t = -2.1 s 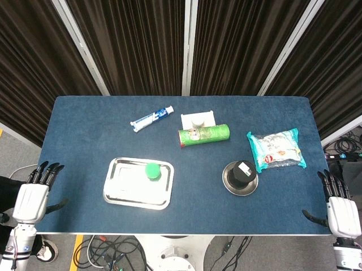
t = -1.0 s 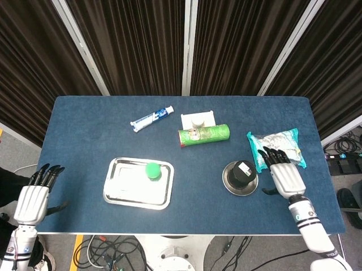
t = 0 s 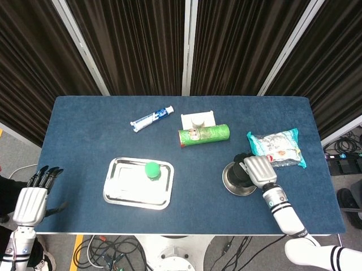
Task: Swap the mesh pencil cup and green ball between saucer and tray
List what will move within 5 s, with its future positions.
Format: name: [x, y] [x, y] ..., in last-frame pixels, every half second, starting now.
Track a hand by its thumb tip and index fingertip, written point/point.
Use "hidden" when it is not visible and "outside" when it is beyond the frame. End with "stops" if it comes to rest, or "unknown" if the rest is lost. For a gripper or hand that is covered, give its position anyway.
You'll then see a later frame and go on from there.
black mesh pencil cup: [242, 173] [227, 163] [199, 161] [191, 162] stops
green ball: [153, 170] [153, 170] [153, 170] [153, 170] [153, 170] [153, 170] [153, 170] [152, 172] [150, 174] [155, 182] [179, 200]
left robot hand: [67, 204]/[63, 169] [65, 204]/[62, 168] [65, 204]/[61, 169] [66, 203]/[63, 169] [93, 195]/[95, 161] [130, 186]/[139, 155] [146, 184]/[158, 159] [150, 184]/[161, 164] [148, 185]/[157, 166] [152, 195]/[164, 176] [175, 213]/[191, 197]
right robot hand: [240, 185]/[234, 158] [228, 177]/[219, 149] [201, 172]/[190, 145] [200, 172]/[186, 136] [243, 168]/[243, 128] [289, 173]/[305, 129] [296, 175]/[313, 132] [299, 175]/[318, 134] [299, 176]/[319, 134] [301, 175]/[321, 134] [305, 176]/[327, 135]

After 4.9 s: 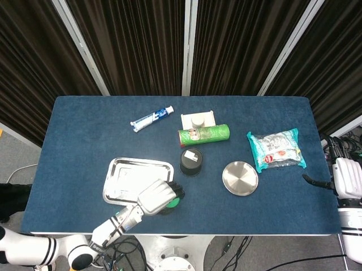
black mesh pencil cup: [191, 162] [191, 162] [191, 162] [191, 162] [191, 162] [191, 162] [191, 162] [191, 162] [191, 162] [190, 162] [171, 161]
green ball: [171, 199] [201, 202] [206, 199] stops
left robot hand: [166, 212]/[183, 196] [198, 214]/[216, 201] [202, 212]/[220, 197] [200, 211]/[220, 196] [198, 212]/[218, 196] [180, 183]/[197, 160] [176, 174]/[193, 146] [182, 174]/[200, 146] [186, 174]/[203, 151] [185, 173]/[203, 152] [165, 172]/[182, 149]
right robot hand: [303, 175]/[324, 134] [313, 177]/[336, 136] [317, 177]/[342, 138] [319, 177]/[344, 139] [318, 176]/[343, 137] [315, 176]/[339, 136] [311, 177]/[334, 136] [310, 177]/[331, 136] [310, 178]/[330, 137] [311, 178]/[332, 138] [307, 177]/[328, 137]

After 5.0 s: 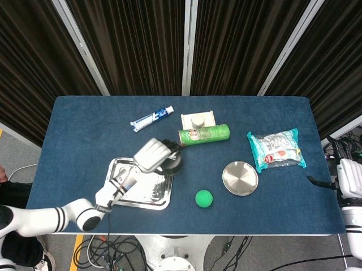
black mesh pencil cup: [169, 161] [140, 169] [136, 172] stops
green ball: [204, 199] [204, 199] [204, 199] [204, 199] [204, 199] [204, 199] [204, 199] [204, 199] [204, 199] [206, 198] [215, 185]
left robot hand: [163, 172]/[180, 149] [135, 183]/[148, 158] [131, 186]/[144, 160] [122, 186]/[132, 153] [94, 187]/[98, 152] [70, 194]/[69, 158] [65, 197]/[64, 160] [64, 197]/[61, 161] stops
right robot hand: [307, 177]/[328, 137] [303, 178]/[323, 138] [302, 177]/[321, 137] [296, 177]/[311, 136] [268, 186]/[270, 146] [224, 204]/[207, 168] [207, 213]/[187, 182] [206, 213]/[190, 188] [205, 211]/[192, 190] [206, 211]/[193, 189] [214, 197]/[205, 174]

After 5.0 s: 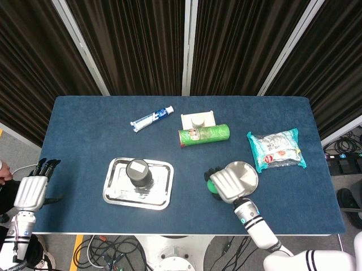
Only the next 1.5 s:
green ball: [215, 185] [245, 180] [243, 175] [242, 166]
right robot hand: [214, 197]/[205, 174] [243, 192]/[236, 169] [243, 191]/[237, 163] [246, 190]/[240, 153]

